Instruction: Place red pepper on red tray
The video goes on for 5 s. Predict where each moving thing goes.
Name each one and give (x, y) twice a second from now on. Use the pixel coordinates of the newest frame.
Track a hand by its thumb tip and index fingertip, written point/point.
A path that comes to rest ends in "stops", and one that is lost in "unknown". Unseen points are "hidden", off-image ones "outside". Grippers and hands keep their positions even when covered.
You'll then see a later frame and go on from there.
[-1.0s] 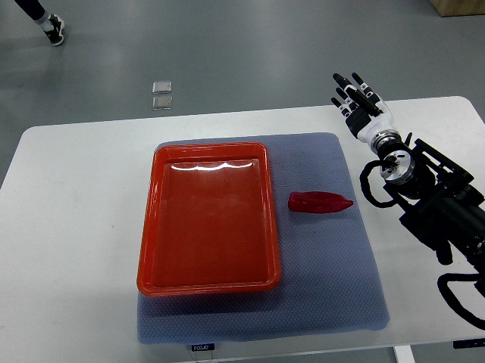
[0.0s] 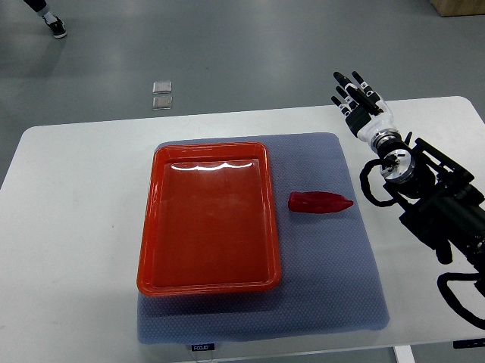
black and white robot hand: (336, 74)/(354, 73) (337, 71)/(355, 70) (338, 67)/(356, 67) (341, 64)/(360, 64) (327, 80)/(330, 60) (312, 95)/(298, 57) (309, 148)/(279, 105) (321, 198)/(292, 160) (321, 220)/(293, 184) (323, 220)/(300, 190) (323, 220)/(303, 194)

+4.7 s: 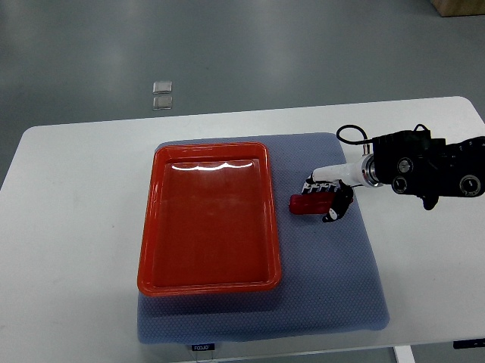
red pepper: (321, 203) (319, 206) (318, 209) (293, 176) (236, 160) (215, 187) (217, 188) (216, 190) stops
black and white robot hand: (324, 221)/(303, 193) (322, 219)/(303, 196) (319, 217)/(303, 199) (294, 184)/(279, 165) (238, 170)/(225, 150) (216, 195)/(204, 176) (219, 198)/(203, 169) (223, 186)/(206, 142) (231, 142)/(228, 97) (287, 87)/(302, 54) (335, 58)/(355, 51)

